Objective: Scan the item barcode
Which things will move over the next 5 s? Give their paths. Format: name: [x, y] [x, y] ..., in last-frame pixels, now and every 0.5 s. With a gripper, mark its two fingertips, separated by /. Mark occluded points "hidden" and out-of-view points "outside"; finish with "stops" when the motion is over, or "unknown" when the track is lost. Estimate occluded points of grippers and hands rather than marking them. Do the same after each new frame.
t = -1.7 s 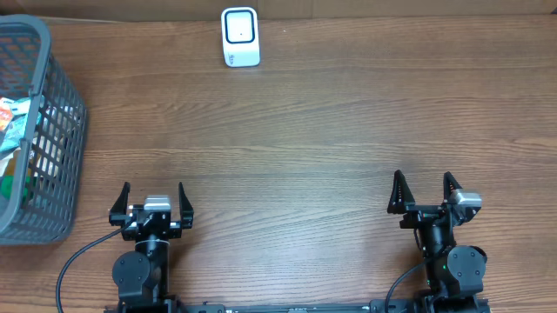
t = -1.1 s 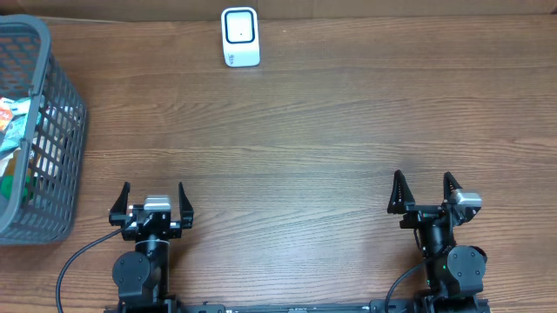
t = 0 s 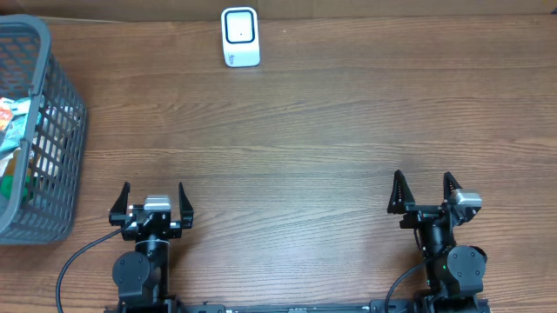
robot's left gripper: [128, 185]/[179, 186] [129, 185]/[179, 186] [128, 185]/[179, 186] [128, 185]/[179, 186] [128, 185]/[179, 186] [131, 185]/[181, 186] [144, 183]/[192, 187] [155, 168]/[203, 177] [160, 133]/[209, 143] [60, 118]/[122, 96] outside

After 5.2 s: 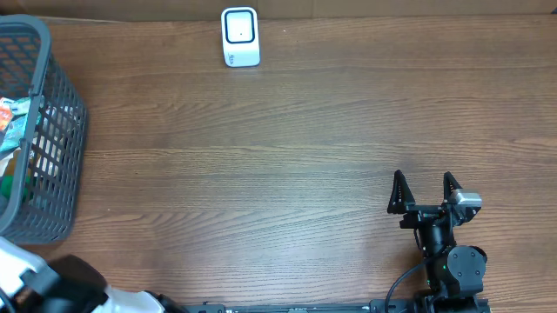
jar with green lid: [15, 185] [15, 185] [15, 185] hidden hidden hidden [14, 68] [179, 119] [261, 148] [266, 152] [266, 152]
robot's left gripper: outside outside/[6, 166] outside/[19, 170] outside/[22, 168] [7, 205]/[27, 183] outside outside/[12, 56] [204, 112]/[234, 112] [253, 144]/[277, 147] [242, 150]/[281, 154] [125, 67]/[179, 51]

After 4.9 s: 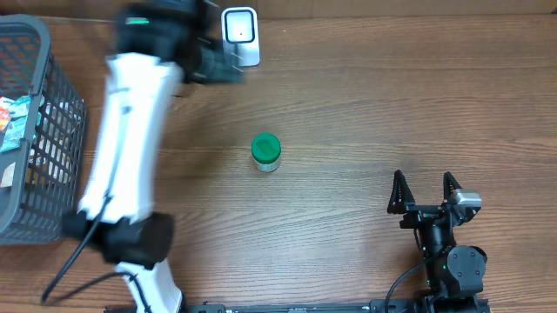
beige and brown snack pouch: [34, 154] [34, 154] [34, 154] [38, 151] [38, 145] [19, 109] [81, 98] [159, 122] [195, 136] [208, 144] [219, 157]
teal plastic packet: [17, 131] [17, 131] [17, 131] [18, 128] [17, 121] [16, 136] [15, 150] stops
small green and white tissue pack: [25, 107] [25, 107] [25, 107] [25, 106] [21, 101] [35, 111] hidden hidden [46, 120] stops
robot's left gripper: [184, 77]/[234, 71] outside [1, 198]/[14, 153] [15, 176]/[29, 137] [38, 144]/[43, 135] outside [68, 119]/[77, 113] [151, 142]/[158, 139] [180, 148]/[187, 146] [196, 151]/[203, 148] [206, 160]/[212, 159]

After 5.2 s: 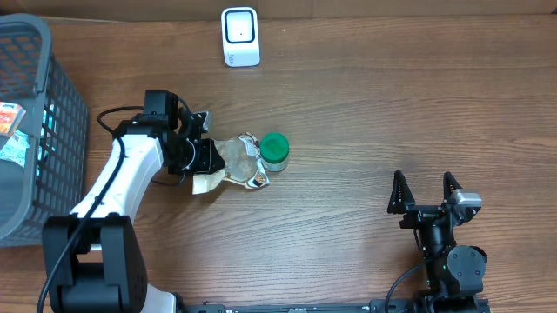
jar with green lid: [274, 151] [288, 150] stops
robot's left gripper: [213, 163]/[220, 163] [207, 168]/[243, 166] [163, 158]/[208, 150] [103, 136]/[159, 114] [6, 174]/[60, 128] outside/[13, 127] outside/[11, 119] outside outside outside outside/[18, 128]

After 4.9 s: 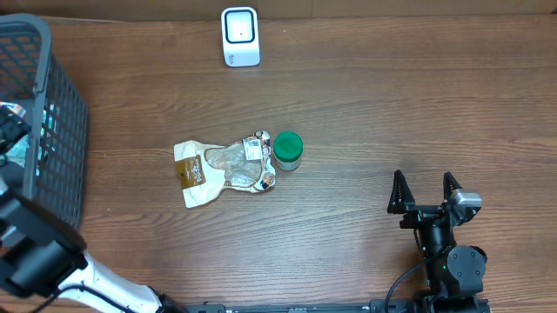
teal plastic packet: [15, 150] [15, 150] [15, 150] [10, 147] [21, 156] [42, 171] [48, 176] [45, 176] [14, 156] [37, 86] [162, 86]
robot's left gripper: outside/[10, 123] [9, 162]/[24, 143] [15, 158]/[22, 149] [14, 151]/[14, 151] outside [0, 159]/[19, 132] [21, 184]/[35, 152] [34, 187]/[44, 165] outside outside [166, 88]/[166, 87]

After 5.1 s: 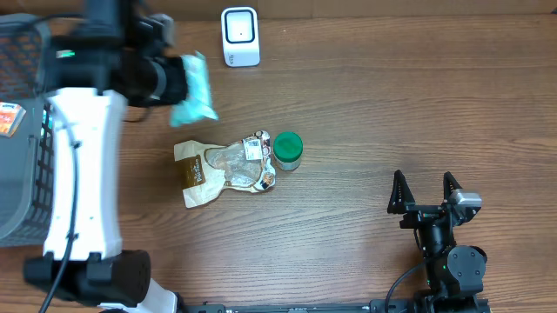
jar with green lid: [288, 150] [288, 150] [295, 150] [309, 150] stops
teal plastic packet: [192, 90] [253, 149] [267, 156] [279, 162] stops
small green and white tissue pack: [46, 120] [46, 120] [46, 120] [46, 120] [46, 120] [46, 120] [46, 120] [46, 120] hidden hidden [127, 103]
robot's left gripper: [190, 92]/[190, 92] [248, 145]/[248, 145] [258, 150]/[258, 150] [263, 157]/[290, 157] [161, 66]/[198, 57] outside outside/[4, 68] [19, 120]/[43, 105] [37, 117]/[40, 115] outside [126, 103]/[130, 102]

